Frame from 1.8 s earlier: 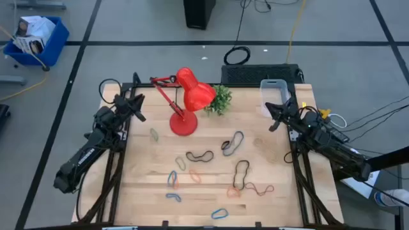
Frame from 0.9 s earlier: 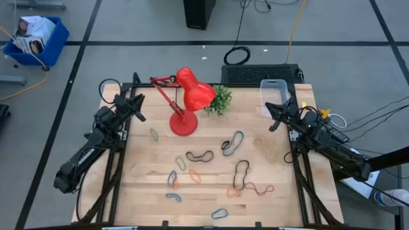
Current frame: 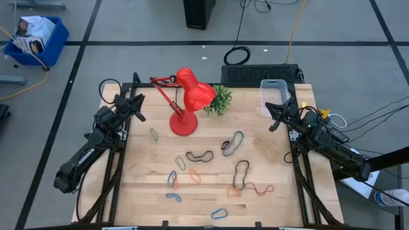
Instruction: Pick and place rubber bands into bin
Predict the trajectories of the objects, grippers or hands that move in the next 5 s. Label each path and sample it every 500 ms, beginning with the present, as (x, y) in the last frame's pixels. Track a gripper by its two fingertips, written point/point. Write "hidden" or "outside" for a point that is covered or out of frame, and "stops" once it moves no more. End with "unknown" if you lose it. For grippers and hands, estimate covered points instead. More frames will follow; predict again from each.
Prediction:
robot's right gripper: (264, 106)/(264, 106) (264, 106)/(264, 106) (264, 106)/(264, 106) (264, 106)/(264, 106) (264, 106)/(264, 106) (262, 108)/(262, 108) (261, 110)/(263, 107) (261, 110)/(263, 106) (264, 106)/(266, 103) (256, 115)/(257, 110) (252, 130)/(254, 126)

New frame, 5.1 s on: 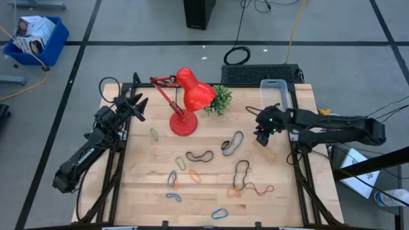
tan rubber band: (265, 150) (265, 150) (265, 150) (265, 150) (252, 144) (256, 112) (267, 94) (270, 97) stops
robot's right gripper: (254, 133)/(255, 129) (260, 138)/(263, 134) (260, 141)/(263, 137) (261, 140)/(261, 140) (248, 139)/(248, 139) (254, 90)/(254, 90) (276, 81)/(276, 81) (279, 88)/(279, 88) (275, 99)/(275, 99) (275, 101)/(275, 101) (271, 99)/(276, 97)

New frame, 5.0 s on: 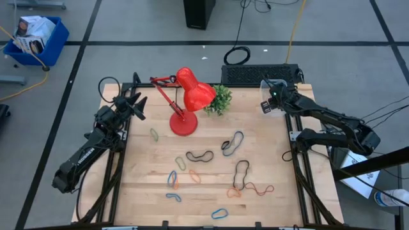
large blue rubber band: (233, 144) (233, 144) (233, 144) (233, 144) (233, 144) (233, 144) (238, 140) (243, 104) (270, 83) (281, 81) (278, 90)
robot's right gripper: (271, 99)/(276, 97) (244, 109)/(246, 105) (240, 127)/(241, 122) (240, 133)/(241, 128) (240, 136)/(241, 132) (240, 137)/(240, 136) (237, 128)/(237, 128) (253, 92)/(253, 92) (274, 76)/(274, 76) (283, 75)/(283, 75) (281, 88)/(281, 88)

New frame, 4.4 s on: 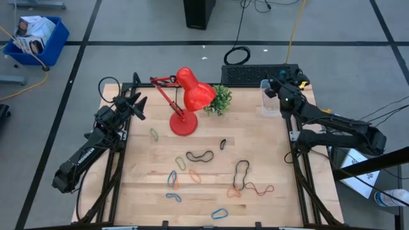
large blue rubber band: (281, 79) (279, 88) (276, 98) (273, 107) stops
robot's right gripper: (285, 73)/(285, 73) (282, 86)/(282, 86) (280, 93)/(280, 93) (277, 94)/(278, 93) (274, 96)/(274, 96) (273, 100)/(274, 100) (272, 104)/(273, 104) (272, 107)/(273, 106) (271, 107)/(274, 106) (269, 102)/(273, 100) (246, 101)/(247, 97)

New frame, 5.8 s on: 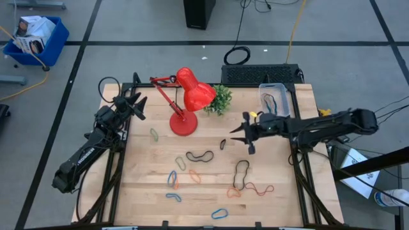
small black rubber band: (223, 144) (223, 144) (223, 144) (223, 144) (222, 144) (232, 129) (243, 113) (252, 99) hidden hidden hidden
robot's right gripper: (230, 138)/(230, 133) (225, 144)/(223, 140) (224, 146)/(222, 141) (224, 145)/(223, 141) (223, 143)/(223, 143) (222, 135)/(222, 135) (253, 94)/(253, 94) (263, 90)/(263, 90) (269, 94)/(269, 94) (270, 102)/(270, 102) (269, 109)/(269, 109)

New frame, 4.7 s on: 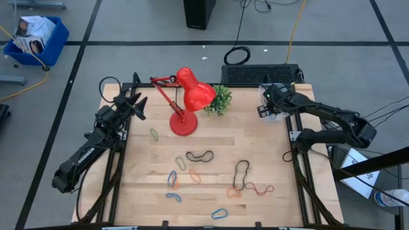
large black rubber band: (241, 175) (241, 175) (241, 175) (241, 175) (241, 175) (241, 175) (241, 175) (241, 175) (241, 174) (242, 162) (257, 125)
robot's right gripper: (270, 108)/(270, 108) (269, 108)/(269, 108) (270, 106)/(273, 105) (254, 105)/(258, 101) (240, 136)/(238, 130) (238, 156)/(235, 151) (239, 164)/(237, 159) (241, 166)/(238, 161) (239, 162)/(238, 162) (235, 147)/(235, 147) (263, 95)/(263, 95)

